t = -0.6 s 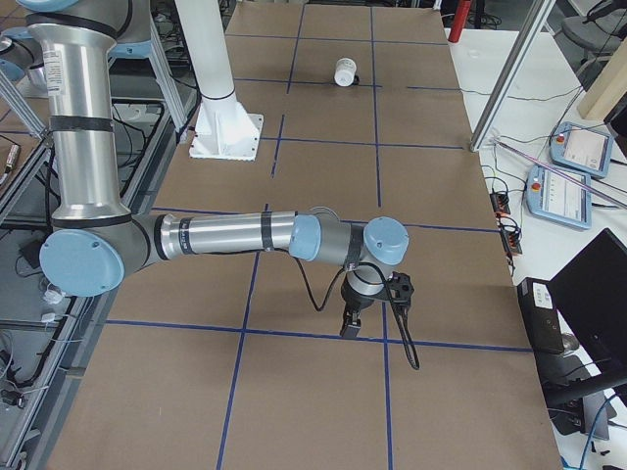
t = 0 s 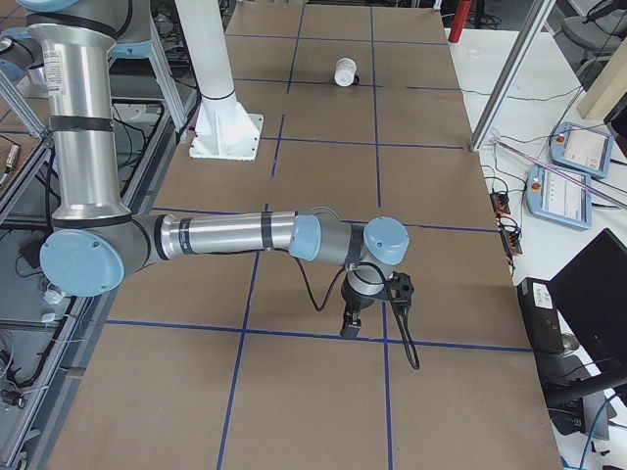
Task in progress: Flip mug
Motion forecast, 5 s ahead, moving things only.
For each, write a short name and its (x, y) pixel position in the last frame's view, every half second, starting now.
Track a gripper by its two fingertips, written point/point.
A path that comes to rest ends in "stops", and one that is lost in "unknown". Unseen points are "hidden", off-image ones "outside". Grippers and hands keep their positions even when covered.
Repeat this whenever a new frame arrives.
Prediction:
white mug: (346, 72) (346, 72) (346, 72) (346, 72) (346, 73) (345, 73) (345, 73) (346, 74) (349, 75) (352, 77) (353, 87)
left gripper: outside outside (366, 16)/(365, 13) (365, 26)/(364, 23) (360, 42)/(359, 39) (354, 50)/(354, 48) (348, 59)/(348, 56) (347, 65)/(346, 63) (351, 69)/(350, 67) (355, 73)/(354, 71) (358, 87)/(357, 85)

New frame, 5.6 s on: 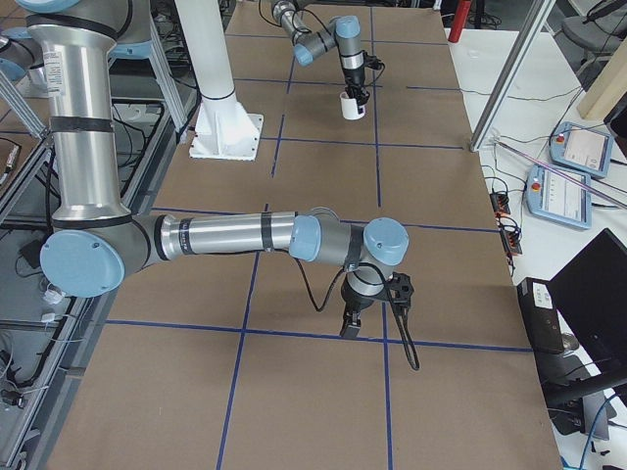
white mug: (353, 105) (349, 115) (346, 126) (344, 131) stops
left gripper: (362, 112)/(360, 109) (357, 123)/(355, 120) (353, 135)/(351, 132) (352, 120)/(347, 114) (354, 99)/(345, 89) outside outside outside outside outside outside

